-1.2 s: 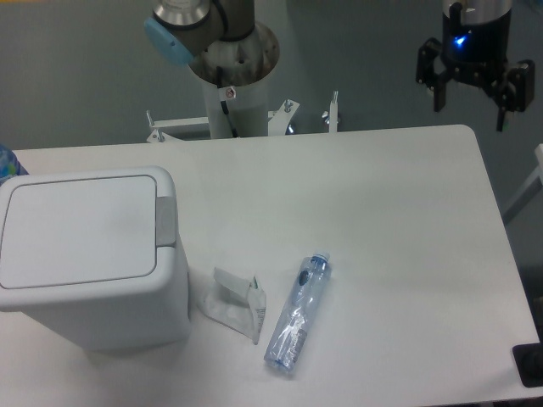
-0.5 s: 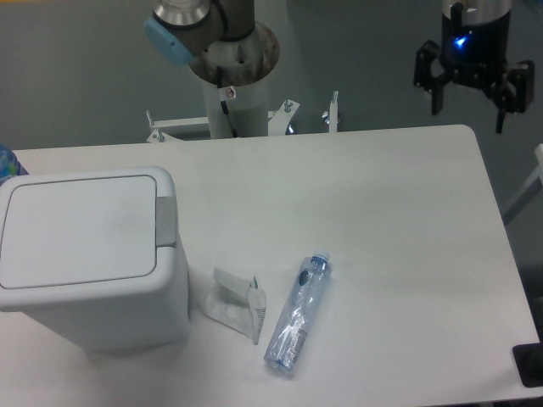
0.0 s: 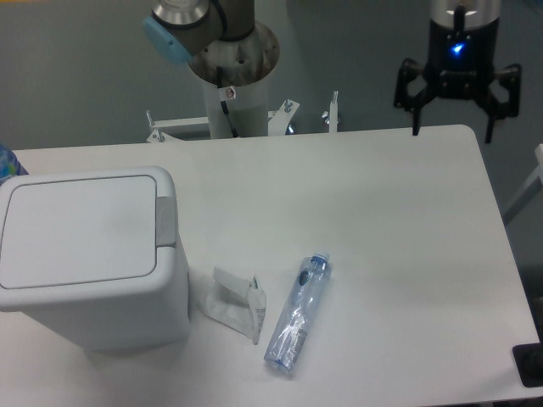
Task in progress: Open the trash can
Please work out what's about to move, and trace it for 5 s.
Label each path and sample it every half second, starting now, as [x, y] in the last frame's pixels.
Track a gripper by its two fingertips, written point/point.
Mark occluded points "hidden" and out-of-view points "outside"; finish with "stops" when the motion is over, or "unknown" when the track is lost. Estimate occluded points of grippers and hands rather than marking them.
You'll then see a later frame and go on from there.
gripper: [489, 140]/[420, 136] [427, 178]/[356, 181] [350, 204]/[283, 203] [295, 223]/[229, 221] [263, 235]/[202, 234] [252, 237]/[192, 236] [240, 239]/[179, 237] [235, 241]/[173, 239] [229, 244]/[168, 241] stops

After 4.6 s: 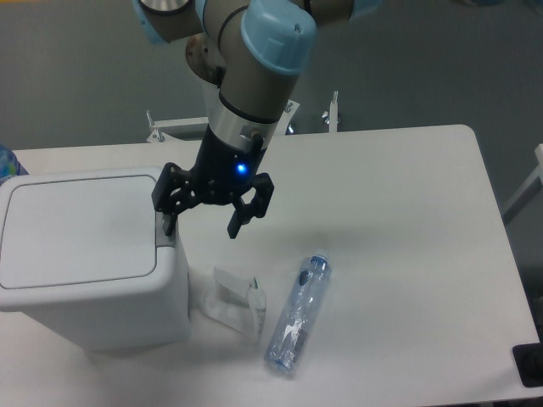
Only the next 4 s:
white trash can lid: [79, 231] [79, 231] [79, 231] [79, 231] [41, 224] [10, 219] stops
gripper: [227, 244]/[165, 242] [227, 246]/[165, 244] [227, 246]/[166, 244] [227, 248]/[166, 246] [227, 248]/[166, 246] [227, 248]/[167, 247] [229, 250]/[167, 248] [292, 241]/[223, 244] [428, 190]/[359, 204]

